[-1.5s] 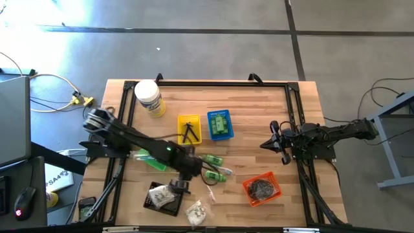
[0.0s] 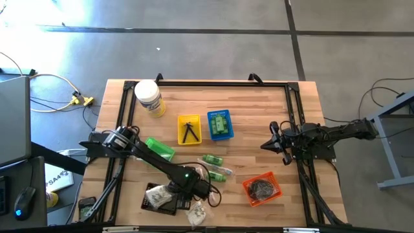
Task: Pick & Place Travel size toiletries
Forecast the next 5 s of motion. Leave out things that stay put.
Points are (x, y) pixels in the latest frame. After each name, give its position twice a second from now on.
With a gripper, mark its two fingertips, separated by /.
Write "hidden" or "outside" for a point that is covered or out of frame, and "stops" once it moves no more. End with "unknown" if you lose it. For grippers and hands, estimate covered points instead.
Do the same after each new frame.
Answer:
black razor: hidden hidden hidden hidden hidden hidden hidden (164, 144) (176, 132) (190, 130) hidden
robot's left gripper: (188, 188)/(187, 195) (188, 189)/(188, 191) (196, 185)/(196, 185) (198, 148)/(198, 149) (201, 138)/(200, 139) (190, 135)/(189, 135) (175, 147)/(175, 147) (168, 145)/(168, 145) (175, 129)/(175, 130) (195, 120)/(195, 120) (194, 128)/(193, 129)

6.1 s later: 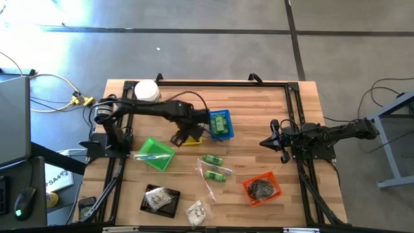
robot's left gripper: (192, 131)/(188, 137) (174, 135)/(172, 139) (165, 135)/(165, 135) (171, 140)/(171, 140) (166, 137)/(166, 137) stops
robot's right gripper: (260, 144)/(259, 144) (259, 144)/(259, 144) (259, 143)/(259, 143) (260, 144)/(260, 143) (260, 144)/(260, 143) (260, 144)/(260, 143) (258, 144)/(258, 144) (255, 135)/(255, 135) (238, 148)/(238, 148) (227, 167)/(227, 167) (227, 174)/(228, 166)

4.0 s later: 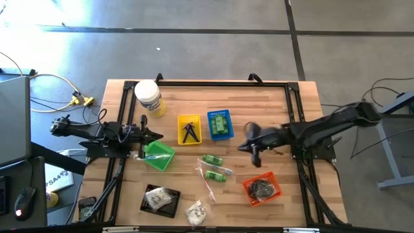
wrapped blue-tipped toothbrush: (215, 167) (215, 167) (215, 167) (215, 167) (215, 167) (211, 162) (198, 152) (183, 140) (174, 134) stops
robot's left gripper: (163, 137)/(163, 137) (163, 137)/(163, 137) (163, 137)/(163, 137) (163, 137)/(163, 137) (163, 137)/(163, 137) (163, 137)/(163, 137) (163, 139)/(162, 139) (162, 131)/(160, 141) (170, 128)/(169, 140) (173, 129)/(172, 140) (173, 134)/(173, 134)
robot's right gripper: (238, 148)/(238, 148) (227, 167)/(227, 167) (227, 174)/(228, 166) (226, 177)/(227, 168) (226, 172)/(227, 170) (225, 170)/(226, 167) (203, 155)/(203, 153) (195, 141)/(195, 138) (182, 140)/(182, 138) stops

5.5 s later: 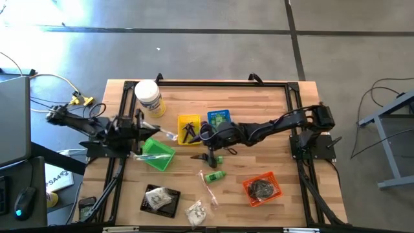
wrapped blue-tipped toothbrush: (160, 131) (154, 141) (154, 144) (153, 146) (153, 150) (153, 154) stops
robot's left gripper: (161, 128)/(161, 128) (157, 138)/(157, 139) (158, 144)/(158, 144) (159, 145)/(159, 145) (159, 147)/(159, 156) (151, 141)/(152, 150) (149, 127)/(152, 137) (151, 132)/(151, 133) (154, 139)/(154, 139) (171, 145)/(171, 145) (164, 127)/(164, 127)
robot's right gripper: (190, 156)/(188, 142) (207, 150)/(206, 143) (217, 154)/(217, 154) (217, 154)/(217, 154) (217, 155)/(217, 155) (218, 157)/(218, 156) (217, 153)/(217, 153) (226, 145)/(226, 145) (228, 140)/(228, 140) (228, 137)/(228, 137) (236, 135)/(236, 135)

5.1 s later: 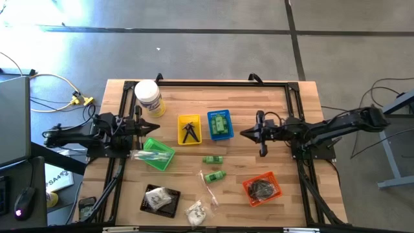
small green bottle: (215, 176) (215, 176) (215, 176) (215, 176) (215, 176) (215, 176) (215, 176) (215, 176) (215, 176) (213, 166) (214, 149)
robot's left gripper: (161, 126)/(161, 126) (163, 131)/(163, 131) (164, 135)/(164, 135) (164, 134)/(164, 134) stops
robot's right gripper: (239, 133)/(239, 133) (241, 134)/(241, 134) (240, 135)/(240, 135) (237, 137)/(237, 137) (235, 141)/(235, 141) (219, 162)/(219, 162) (214, 178)/(212, 170) (216, 183)/(212, 172) (215, 181)/(213, 174) (214, 175)/(212, 169) (212, 130)/(213, 125)

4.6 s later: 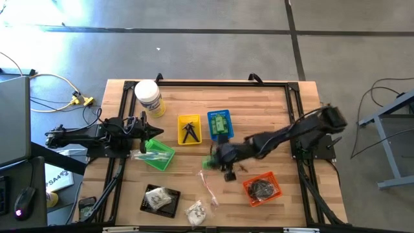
small green bottle: (212, 163) (214, 145) (216, 127) (219, 121) (221, 121) (223, 122) stops
robot's right gripper: (212, 168)/(211, 162) (214, 127)/(215, 122) (218, 120)/(221, 117) (217, 120)/(220, 117) (221, 123)/(225, 119) (218, 126)/(223, 119) (221, 128)/(221, 123) (253, 135)/(253, 135) (258, 139)/(258, 139) (256, 142)/(256, 142) (256, 142)/(256, 142)

